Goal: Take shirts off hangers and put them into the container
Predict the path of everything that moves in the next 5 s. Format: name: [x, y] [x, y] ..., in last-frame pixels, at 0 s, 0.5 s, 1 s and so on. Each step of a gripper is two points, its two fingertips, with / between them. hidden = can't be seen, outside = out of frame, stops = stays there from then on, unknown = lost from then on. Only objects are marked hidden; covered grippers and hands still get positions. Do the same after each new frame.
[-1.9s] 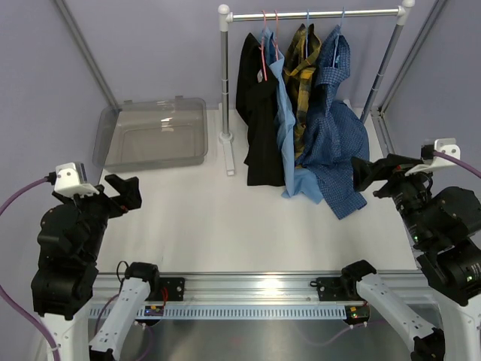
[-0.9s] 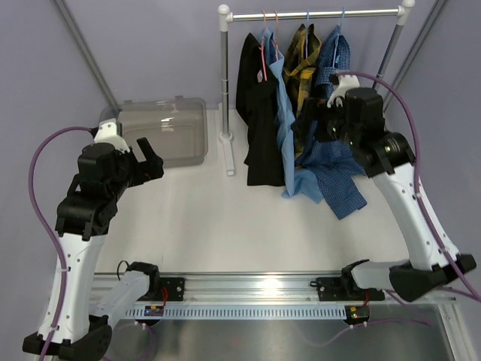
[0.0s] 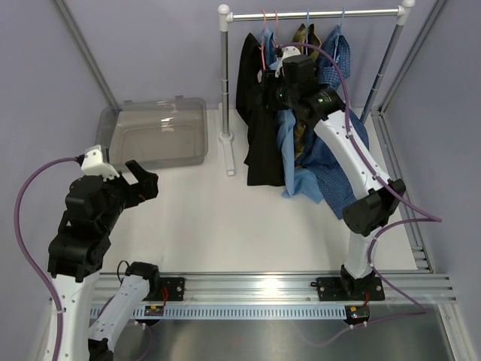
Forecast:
black shirt: [261, 117] [260, 118] [268, 120] [272, 125] [259, 149] [237, 185] [225, 203] stops
pink wire hanger: [262, 60] [261, 61] [268, 68] [279, 79] [265, 101] [231, 131] [214, 147] [213, 148] [205, 151] [207, 149] [203, 154]
robot's left gripper: [128, 183]/[156, 175] [127, 186]/[155, 178] [129, 185]/[157, 177] [136, 168]/[164, 162] [125, 141]/[155, 137] [165, 127]/[191, 127] [204, 115]/[228, 119] [213, 117]/[214, 117] [199, 123]/[200, 123] stops
robot's right gripper: [258, 100]/[272, 100] [265, 97]/[267, 97] [284, 90]/[286, 89] [300, 131]/[302, 129] [290, 143]/[291, 140] [252, 165]/[253, 164] [247, 166]/[248, 165] [247, 165]/[247, 164] [246, 152]/[268, 138] [228, 152]/[256, 150] [243, 153]/[246, 153]

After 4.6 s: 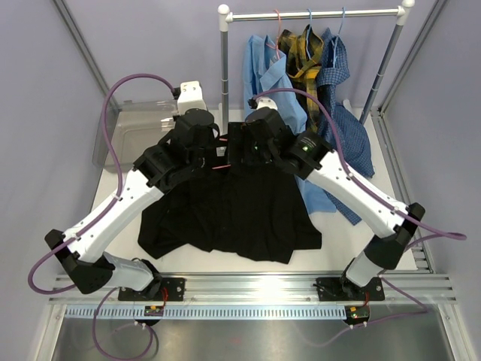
black shirt: [228, 202] [226, 201] [223, 200] [221, 204] [221, 211] stops
pink wire hanger: [207, 149] [202, 155] [197, 160] [191, 169] [195, 166] [208, 165] [219, 156] [226, 151] [252, 137] [327, 90] [389, 78]
robot's left gripper: [203, 123]/[203, 123] [199, 125]/[199, 125] [180, 137]/[180, 137] [177, 144]/[177, 144] [186, 138]/[186, 138] [201, 137]/[202, 137] [221, 125]/[221, 126] [223, 124]/[224, 124] [193, 118]/[223, 125] [163, 137]/[190, 142] [189, 148]/[216, 152]
robot's right gripper: [227, 154]/[255, 153] [246, 153]/[246, 153] [279, 148]/[279, 148] [267, 178]/[267, 178] [273, 190]/[294, 180] [293, 175]/[315, 158] [258, 168]/[270, 158] [258, 166]/[258, 166] [274, 153]/[274, 153] [344, 111]/[344, 111] [386, 110]/[386, 110]

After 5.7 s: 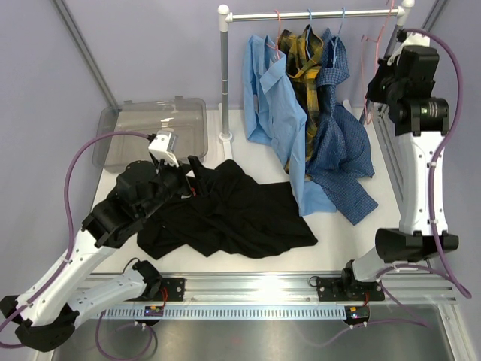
black shirt: [221, 213] [221, 213] [221, 213] [221, 213] [222, 213] [221, 211] [208, 203] [171, 144] [148, 109] [159, 138] [162, 147]
robot's left gripper: [193, 166]/[218, 172] [193, 173]/[219, 177] [198, 186]/[224, 189] [212, 206]/[237, 206] [217, 225]/[243, 222] [204, 225]/[221, 220] [206, 205]/[206, 205] [120, 55]/[120, 55] [102, 44]/[102, 43] [146, 123]/[149, 122] [128, 122]/[153, 109]
robot's right gripper: [373, 85]/[373, 85] [368, 79]/[368, 79] [361, 89]/[372, 91] [372, 93]/[406, 98] [354, 127]/[386, 129] [342, 146]/[374, 141] [338, 154]/[369, 146] [331, 156]/[361, 149] [326, 160]/[354, 153] [324, 163]/[352, 156] [321, 169]/[348, 161]

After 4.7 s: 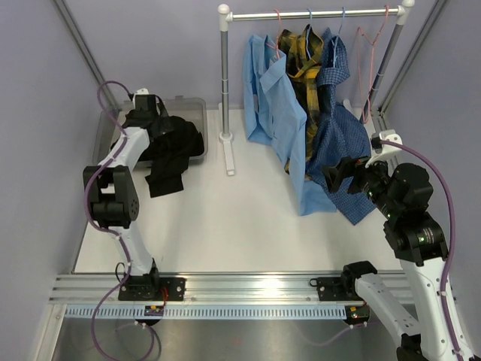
black shirt: [163, 147] [162, 147] [160, 147] [160, 147] [160, 147] [159, 146] [149, 134] [149, 126] [161, 135] stops
robot's left gripper: [145, 135]/[165, 127] [131, 155]/[153, 140] [148, 191]/[169, 179] [147, 174]/[170, 167] [148, 175]/[169, 171] [160, 174]/[160, 174] [149, 134]/[149, 134] [150, 92]/[150, 92] [170, 143]/[171, 143] [123, 104]/[151, 96] [135, 162]/[164, 157]
robot's right gripper: [322, 166]/[350, 160] [319, 173]/[346, 164] [316, 178]/[342, 169] [317, 179]/[343, 170] [317, 179]/[343, 170] [317, 179]/[342, 170] [313, 180]/[337, 170] [313, 181]/[338, 172] [315, 178]/[340, 168] [314, 143]/[339, 134] [315, 92]/[341, 94]

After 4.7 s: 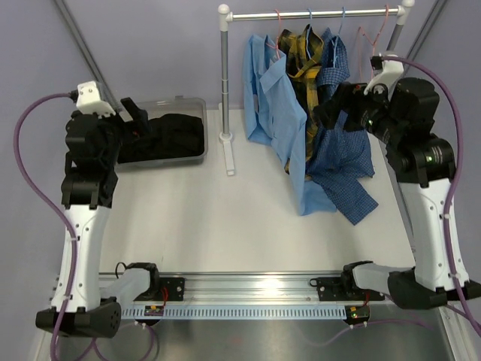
blue checked shirt: [340, 137] [341, 137] [342, 137] [349, 134] [364, 133] [361, 142] [297, 161] [245, 198] [262, 205] [264, 209] [264, 211]
light blue wire hanger: [335, 60] [338, 61] [340, 62] [354, 69] [380, 80] [398, 110] [355, 152] [285, 108] [250, 127] [231, 141] [225, 147]
robot's left gripper: [115, 119]/[146, 111] [135, 176]/[164, 172] [141, 178]/[170, 175] [142, 179]/[171, 177] [144, 166]/[172, 164] [147, 152]/[175, 149] [144, 149]/[173, 146] [123, 157]/[154, 152] [146, 132]/[176, 130] [217, 114]/[246, 123] [233, 117]/[236, 119]
robot's right gripper: [316, 110]/[342, 107] [320, 87]/[343, 91] [333, 91]/[335, 91] [347, 82]/[347, 82] [375, 126]/[375, 126] [413, 154]/[413, 154] [391, 184]/[391, 184] [313, 131]/[313, 131] [280, 148]/[280, 148] [259, 162]/[259, 162] [258, 162]/[258, 162]

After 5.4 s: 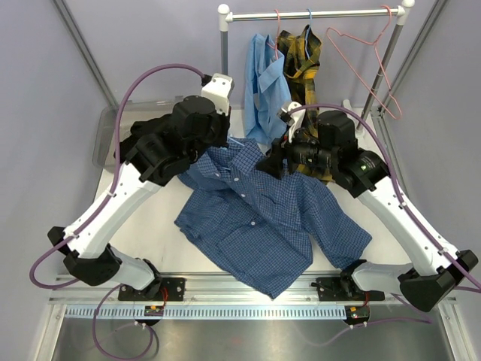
blue checked shirt: [264, 212] [264, 212] [264, 211] [264, 210] [260, 210] [253, 210] [249, 213] [248, 219] [247, 226] stops
light blue wire hanger: [220, 150] [218, 151] [216, 151] [209, 152] [198, 156] [195, 164] [192, 168] [195, 168] [201, 165] [211, 164] [220, 162]
robot's left gripper: [228, 124]/[228, 124] [220, 121]/[220, 121] [223, 125]/[223, 125] [214, 130]/[215, 130] [186, 132]/[186, 132] [182, 145]/[182, 145] [179, 149]/[180, 149] [177, 149]/[177, 149] [195, 141]/[195, 141] [217, 145]/[218, 145] [225, 141]/[225, 141]
robot's right gripper: [257, 166]/[266, 154] [260, 150]/[280, 145] [245, 153]/[263, 155] [251, 152]/[251, 152] [282, 148]/[282, 148] [288, 149]/[288, 149] [284, 153]/[284, 153] [277, 174]/[277, 174] [288, 172]/[306, 167] [286, 165]/[305, 154] [264, 173]/[274, 165]

